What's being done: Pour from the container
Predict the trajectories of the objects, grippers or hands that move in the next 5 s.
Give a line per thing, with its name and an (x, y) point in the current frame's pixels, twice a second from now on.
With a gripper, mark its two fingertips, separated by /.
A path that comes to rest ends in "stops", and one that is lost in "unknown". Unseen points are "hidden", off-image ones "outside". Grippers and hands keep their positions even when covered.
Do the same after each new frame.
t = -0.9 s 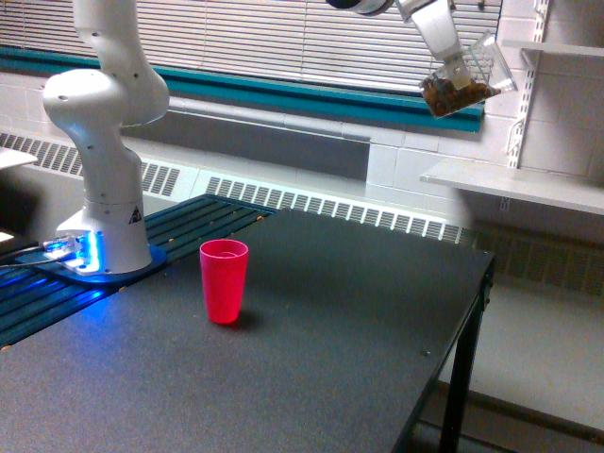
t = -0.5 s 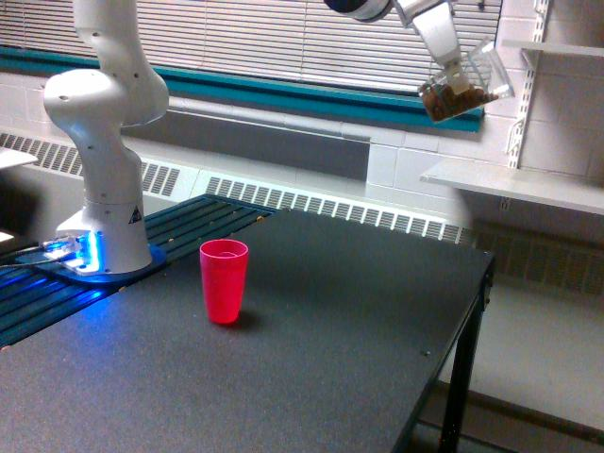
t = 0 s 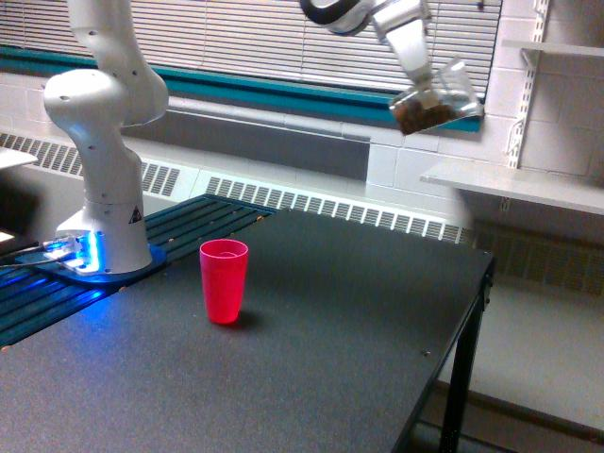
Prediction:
clear plastic cup: (437, 98) (390, 100) (344, 110) (301, 124) (274, 130) (257, 130) (244, 132) (233, 136) (223, 141) (219, 142) (213, 145)
brown food pieces: (423, 116) (377, 117) (331, 126) (289, 139) (262, 144) (246, 144) (234, 144) (226, 146) (223, 150) (222, 152) (218, 156)
gripper: (430, 112)/(430, 112) (384, 112)/(385, 113) (339, 123)/(340, 123) (294, 140)/(295, 140) (270, 142)/(272, 142) (255, 142)/(257, 142) (241, 143)/(243, 142) (228, 147)/(232, 147) (218, 150)/(221, 150) (214, 150)/(218, 150) (209, 153)/(213, 152)

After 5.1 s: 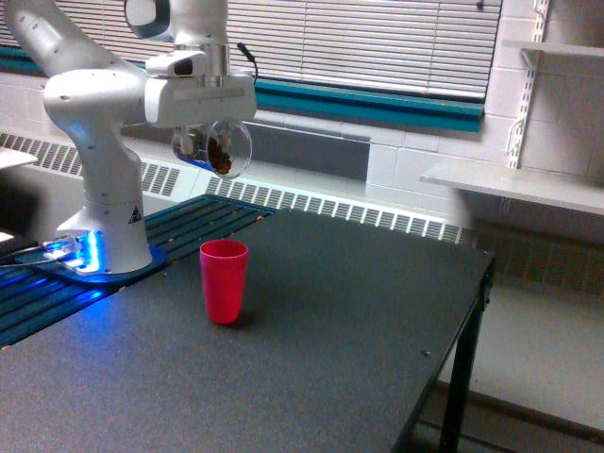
clear plastic cup: (212, 145) (208, 155) (206, 161) (208, 163) (210, 164) (208, 164) (204, 164) (200, 165) (196, 167) (192, 169) (192, 174)
brown food pieces: (217, 157) (211, 165) (212, 176) (214, 180) (219, 184) (216, 185) (210, 185) (205, 186) (201, 190) (200, 197) (196, 198)
gripper: (208, 154)/(212, 153) (203, 161)/(207, 161) (201, 167)/(205, 166) (203, 170)/(207, 169) (206, 170)/(209, 169) (203, 170)/(207, 170) (199, 169)/(203, 169) (195, 169)/(199, 169) (191, 170)/(194, 170) (188, 173)/(191, 173) (187, 177)/(191, 177)

